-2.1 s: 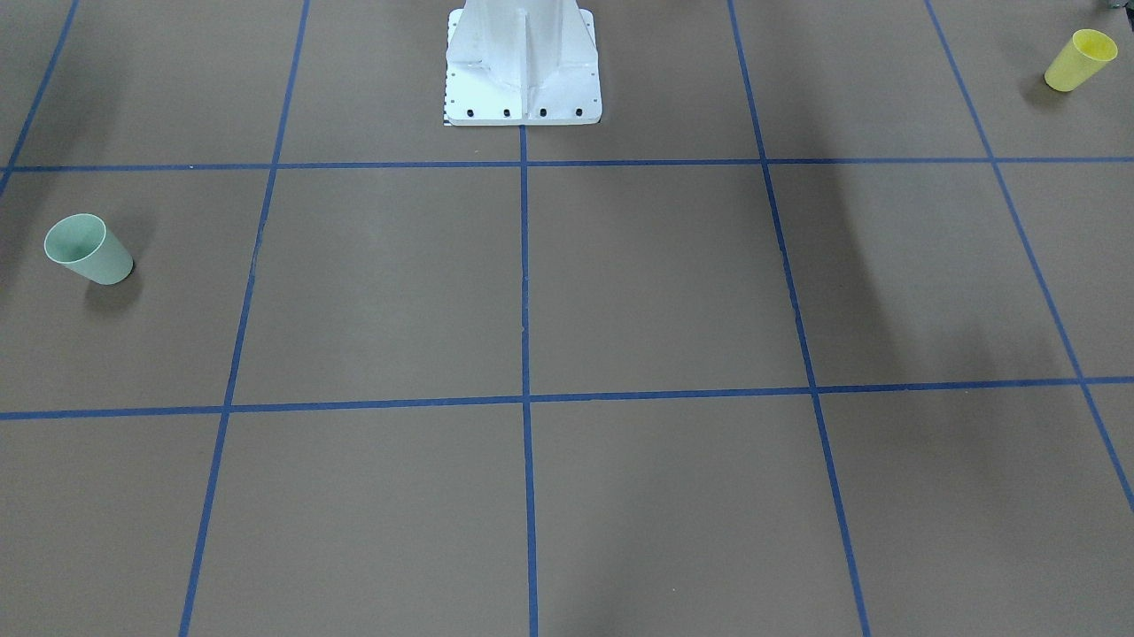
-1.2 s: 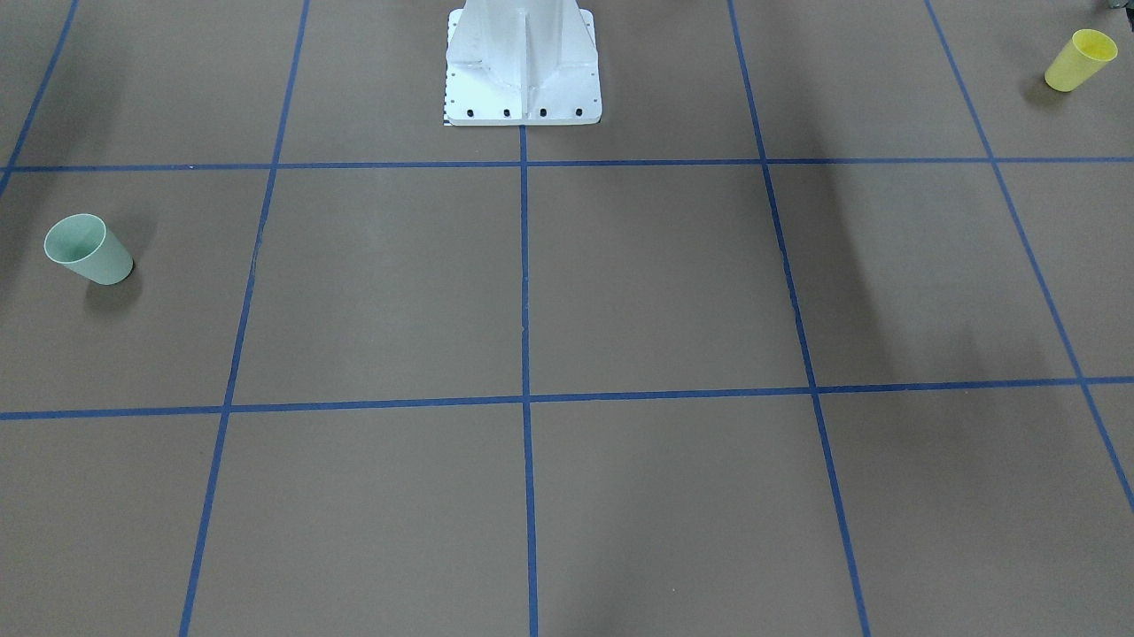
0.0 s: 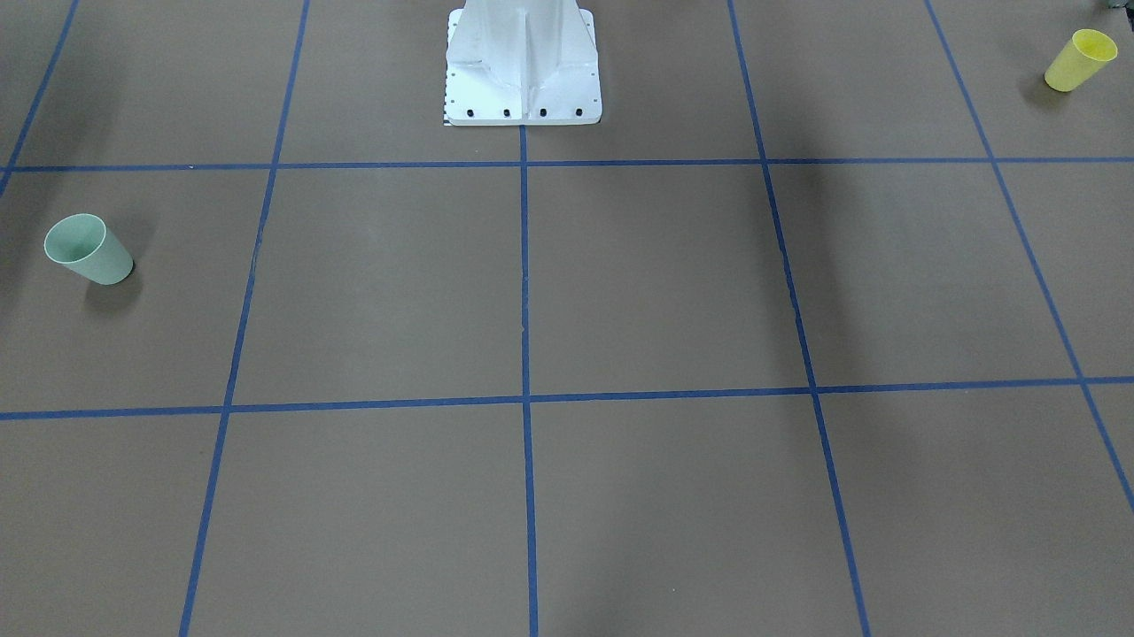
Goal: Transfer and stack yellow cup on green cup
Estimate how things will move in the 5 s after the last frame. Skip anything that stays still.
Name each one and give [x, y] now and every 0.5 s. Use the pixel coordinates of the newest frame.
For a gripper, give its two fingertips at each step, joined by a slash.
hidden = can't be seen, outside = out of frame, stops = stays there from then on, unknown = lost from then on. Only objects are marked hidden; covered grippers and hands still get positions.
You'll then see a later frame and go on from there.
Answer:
robot's left gripper: outside outside outside outside outside outside outside [1101, 76]/outside [1103, 82]/outside [1079, 75]/[1123, 100] [1061, 68]/[1106, 89]

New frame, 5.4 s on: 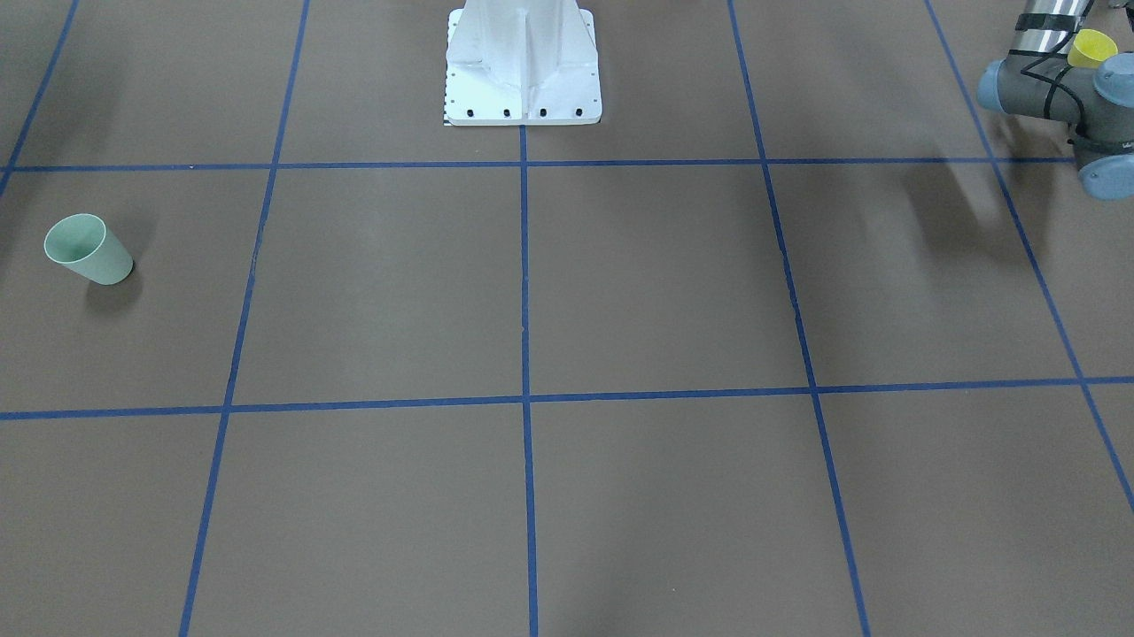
robot's left gripper: [1064, 58]/[1108, 77] [1066, 51]/[1111, 68] [1067, 50]/[1111, 66] [1068, 47]/[1112, 62] [1070, 44]/[1112, 58] [1076, 40]/[1109, 51] [1114, 3]/outside outside outside outside outside

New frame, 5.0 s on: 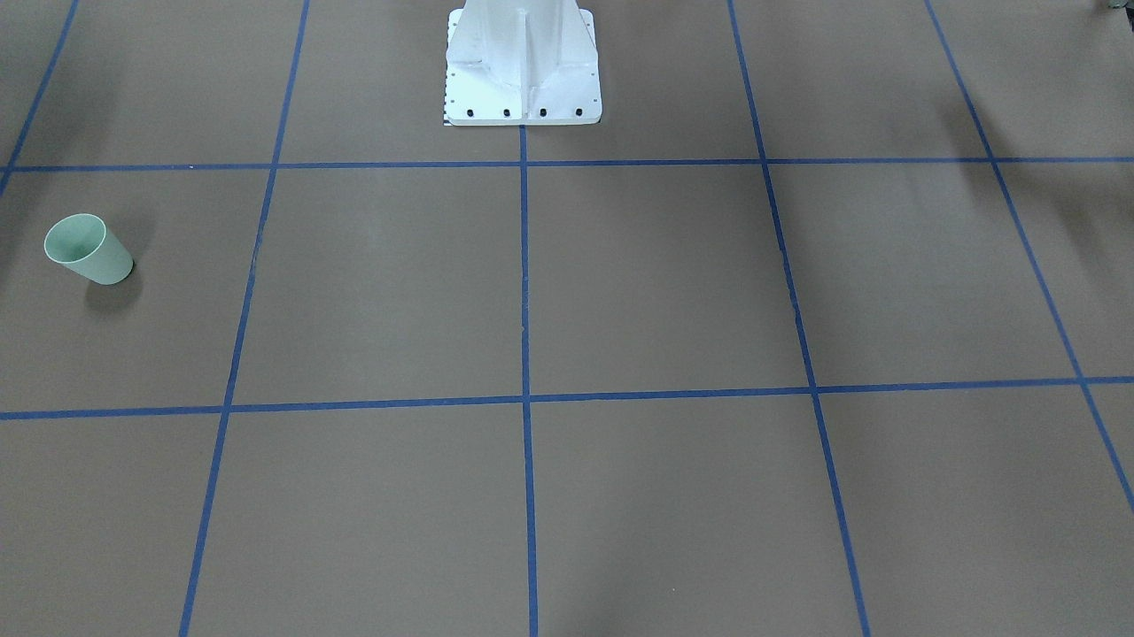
yellow cup: hidden hidden hidden [962, 340] [744, 264] [531, 191] [519, 190] [508, 190] [496, 189] stops
robot's left gripper: outside outside outside [1002, 367]/[938, 354] [683, 294]/[635, 264] [542, 222]/[505, 184] [498, 197]/[468, 159] [501, 210]/[472, 174] [504, 218]/[474, 182] stops
robot's right gripper: outside outside outside outside outside outside [149, 260]/[80, 299] [376, 212]/[306, 246] [481, 188]/[407, 212] [501, 192]/[430, 213] [493, 200]/[427, 222]

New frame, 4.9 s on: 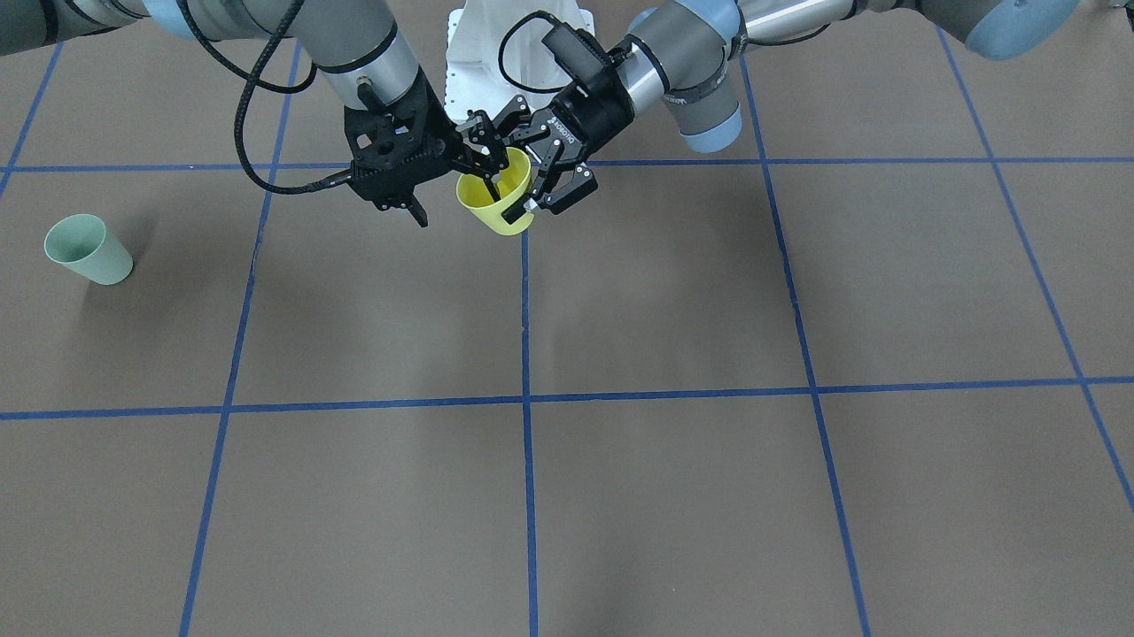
yellow cup: [496, 189] [496, 189] [497, 190] [497, 190] [497, 191] [495, 194] [492, 196] [481, 204] [414, 247] [258, 288] [110, 305]
robot's left gripper: [504, 219]/[475, 183] [504, 219]/[475, 183] [504, 219]/[475, 183] [505, 219]/[475, 183] [505, 219]/[476, 184] [516, 222]/[475, 173] [517, 222]/[475, 172] [518, 222]/[476, 171] [521, 224]/[479, 174] [534, 236]/[490, 187] [661, 339]/[603, 293]
robot's right gripper: [494, 199]/[427, 222] [487, 204]/[443, 221] [488, 202]/[449, 218] [493, 197]/[456, 214] [485, 202]/[468, 211] [479, 207]/[475, 208] [476, 208]/[473, 210] [464, 218]/[461, 220] [406, 256]/[403, 257] [232, 313]/[228, 314] [68, 324]/[63, 325]

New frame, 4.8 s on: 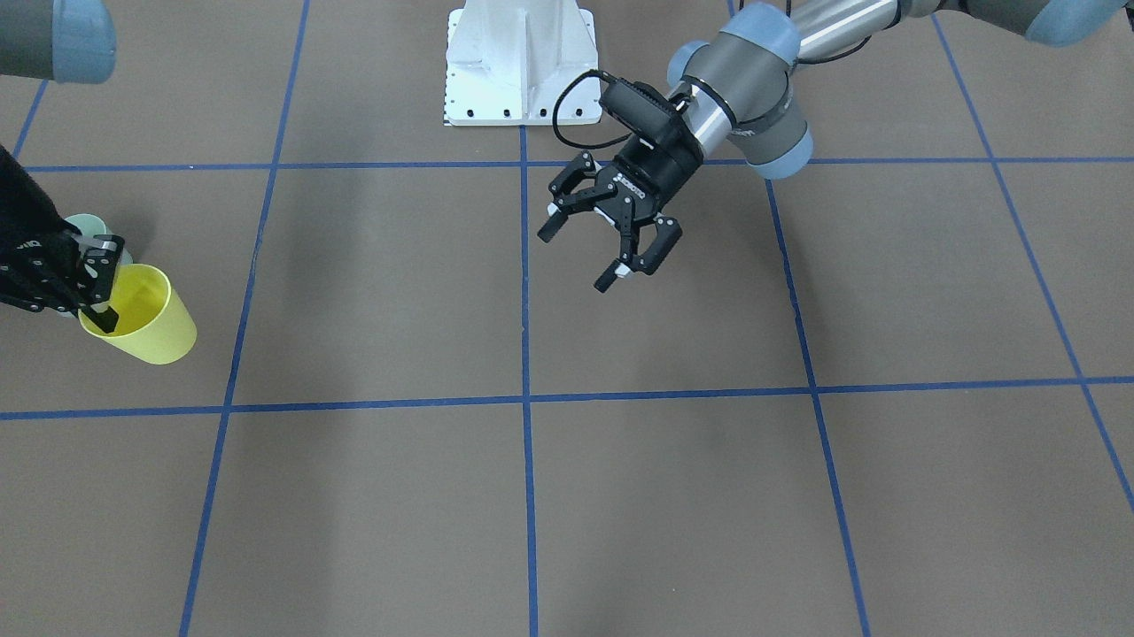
yellow cup: [142, 313] [58, 291] [2, 265] [0, 239] [3, 230] [23, 217] [43, 206] [48, 206] [46, 207] [51, 210] [57, 215]
robot's left gripper: [596, 289]/[545, 243] [834, 418]/[759, 367] outside/[1077, 358] outside outside outside stops
robot's right gripper: [117, 326]/[112, 327] [1, 314]/outside outside outside outside outside [14, 219]/[10, 220] [31, 217]/[28, 218] [20, 218]/[17, 219] [24, 225]/[21, 226] [34, 229]/[30, 230]

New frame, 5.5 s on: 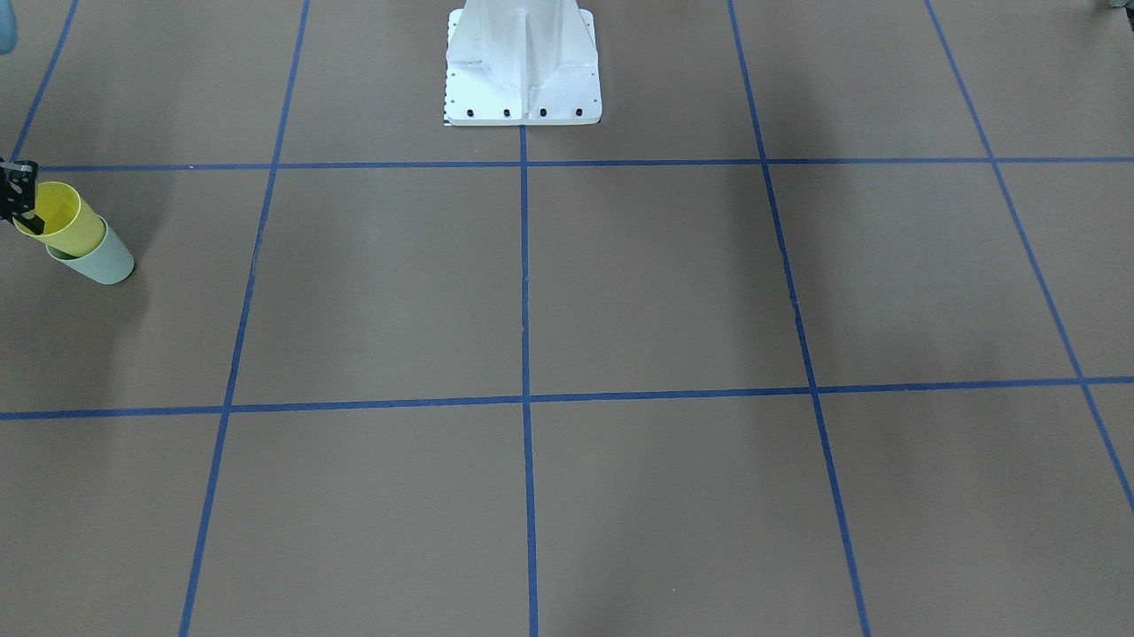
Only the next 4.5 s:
yellow cup: [64, 219] [69, 227] [75, 233] stops
robot's right gripper: [40, 231]/[37, 232] [44, 240]/[40, 241] [55, 247]/[50, 248] [68, 245]/[43, 251] [82, 237]/[15, 253] [4, 236]/outside outside outside outside outside

